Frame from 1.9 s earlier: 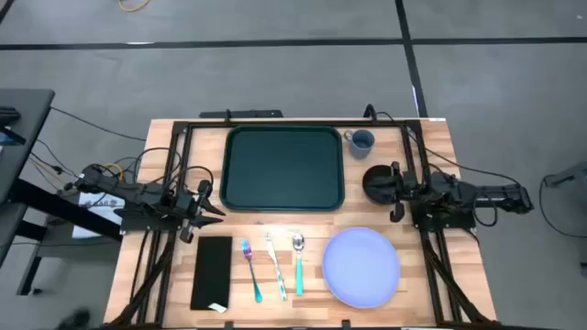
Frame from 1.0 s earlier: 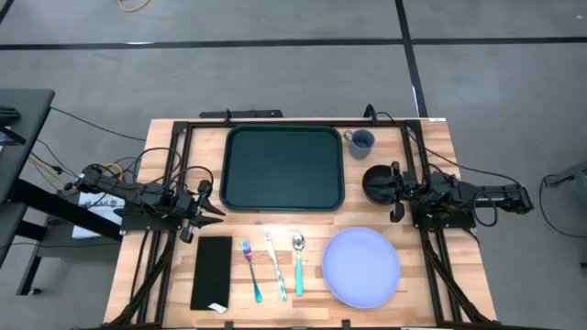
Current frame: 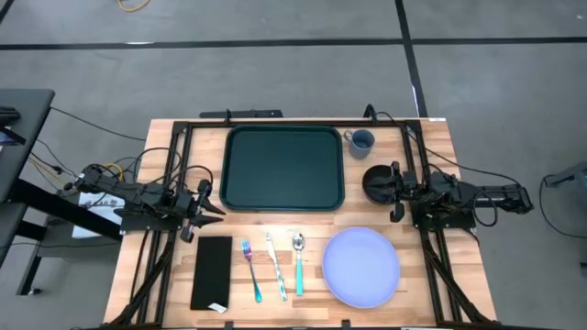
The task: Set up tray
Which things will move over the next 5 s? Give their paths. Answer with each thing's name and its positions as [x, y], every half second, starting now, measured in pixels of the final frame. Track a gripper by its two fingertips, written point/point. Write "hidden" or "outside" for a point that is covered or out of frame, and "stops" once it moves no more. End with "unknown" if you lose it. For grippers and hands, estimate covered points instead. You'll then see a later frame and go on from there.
grey-blue mug: [360, 143] [360, 143] [360, 143] [360, 143] [360, 143] [360, 143] [360, 143] [360, 143] [360, 143] [358, 141] [339, 133]
robot's left gripper: [225, 215]/[224, 219] [226, 213]/[224, 215] [224, 183]/[222, 183] [221, 177]/[219, 177] [220, 176]/[219, 176] [222, 180]/[220, 180] [224, 184]/[223, 185] stops
robot's right gripper: [367, 189]/[367, 186] [367, 189]/[367, 186] [371, 183]/[371, 181] [383, 159]/[382, 159] [366, 143]/[367, 142] [358, 128]/[360, 127] [355, 147]/[361, 143] [351, 149]/[361, 142] [352, 151]/[359, 146] [354, 147]/[354, 147] [332, 128]/[332, 128]

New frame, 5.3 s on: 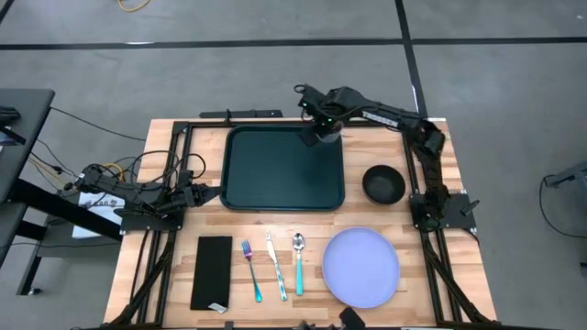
robot's left gripper: [226, 188]/[226, 188] [227, 188]/[226, 189] [227, 188]/[226, 189] [227, 188]/[226, 189] [227, 188]/[226, 189] [227, 188]/[226, 189] [227, 192]/[226, 193] [227, 194]/[226, 195] [227, 194]/[226, 195] [227, 200]/[226, 202] [227, 202]/[226, 204]
robot's right gripper: [320, 132]/[320, 132] [317, 133]/[318, 133] [317, 131]/[317, 131] [314, 135]/[314, 135] [316, 136]/[318, 135] [314, 128]/[319, 125] [315, 142]/[320, 137] [339, 190]/[345, 185] [368, 197]/[374, 194] [356, 216]/[362, 212] [364, 241]/[365, 233]

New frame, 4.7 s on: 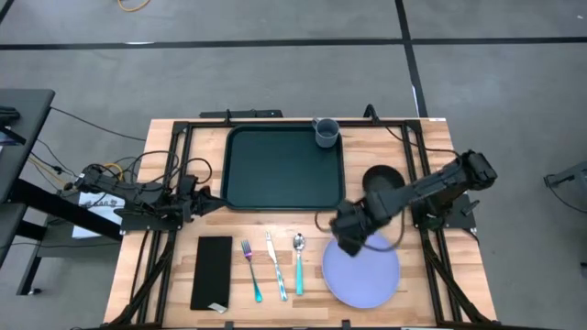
robot's left gripper: [227, 202]/[226, 204] [227, 202]/[226, 204] [227, 204]/[226, 206] [227, 204]/[226, 206] [227, 205]/[226, 207] [227, 205]/[226, 206] [225, 206]/[224, 208] [251, 213]/[251, 216] [291, 241]/[290, 245] [317, 242]/[315, 247] [325, 245]/[318, 255]
robot's right gripper: [357, 235]/[361, 229] [364, 237]/[366, 230] [380, 244]/[387, 242] [398, 268]/[405, 268] [363, 268]/[370, 267] [336, 271]/[340, 267] [368, 256]/[374, 252] [389, 260]/[396, 259] [387, 252]/[393, 249] [386, 238]/[392, 235] [386, 238]/[392, 236]

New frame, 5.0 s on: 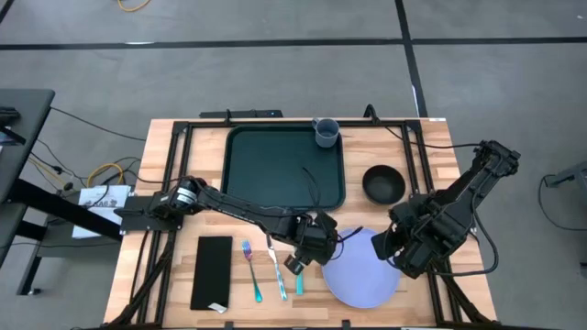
lavender plate: [360, 267] [360, 267] [360, 267] [359, 267] [355, 278] [349, 280] [336, 238] [324, 197] [312, 164] [310, 169] [308, 172]
robot's left gripper: [325, 245]/[318, 255] [322, 232]/[327, 239] [322, 236]/[327, 243] [323, 251]/[328, 256] [326, 253]/[328, 254] [333, 251]/[333, 251] [313, 209]/[313, 209] [296, 162]/[296, 162] [286, 145]/[286, 145] [284, 149]/[284, 149] [283, 153]/[284, 153]
robot's right gripper: [386, 238]/[392, 236] [385, 239]/[392, 236] [385, 239]/[391, 236] [385, 237]/[392, 235] [384, 236]/[391, 233] [385, 235]/[392, 232] [391, 235]/[398, 232] [392, 237]/[399, 234] [389, 233]/[395, 231] [386, 229]/[393, 227] [385, 226]/[391, 225]

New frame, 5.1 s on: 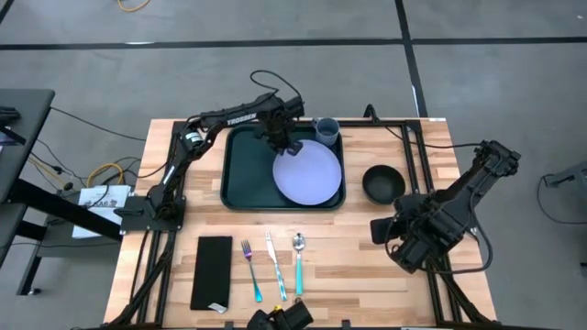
black bowl: [383, 184] [383, 184] [383, 184] [383, 184] [383, 184] [383, 184] [383, 183] [382, 179] [338, 161] [318, 165] [313, 166]
robot's left gripper: [282, 154]/[282, 154] [279, 151]/[281, 152] [285, 119]/[287, 120] [277, 126]/[277, 128] [233, 153]/[233, 156] [214, 152]/[214, 153] stops
robot's right gripper: [384, 226]/[391, 224] [380, 222]/[387, 221] [380, 216]/[387, 214] [376, 197]/[383, 194] [370, 198]/[375, 194] [363, 199]/[368, 194] [361, 197]/[363, 195] [363, 190]/[363, 190] [323, 173]/[323, 173] [310, 186]/[310, 186] [307, 184]/[307, 184]

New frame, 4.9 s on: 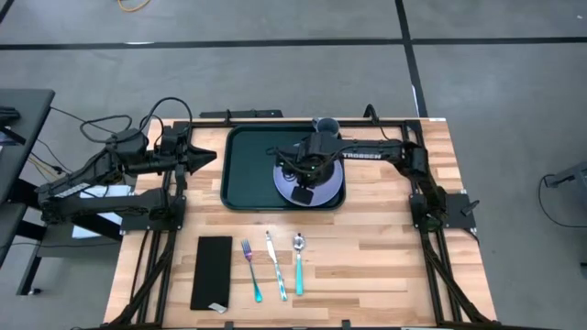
robot's left gripper: [217, 153]/[217, 155] [217, 153]/[217, 155] [217, 153]/[217, 155] [217, 155]/[217, 156] [217, 159]/[217, 161] [217, 173]/[217, 175] [223, 174]/[223, 175] [223, 171]/[224, 172] [223, 170]/[224, 171] [221, 169]/[222, 170] [218, 172]/[219, 173]
robot's right gripper: [306, 185]/[306, 185] [305, 184]/[305, 184] [306, 189]/[306, 189] [302, 182]/[303, 177] [284, 178]/[290, 168] [295, 178]/[299, 163] [312, 210]/[313, 192] [364, 197]/[363, 179] [377, 198]/[371, 183] [375, 189]/[368, 176] [380, 187]/[375, 174]

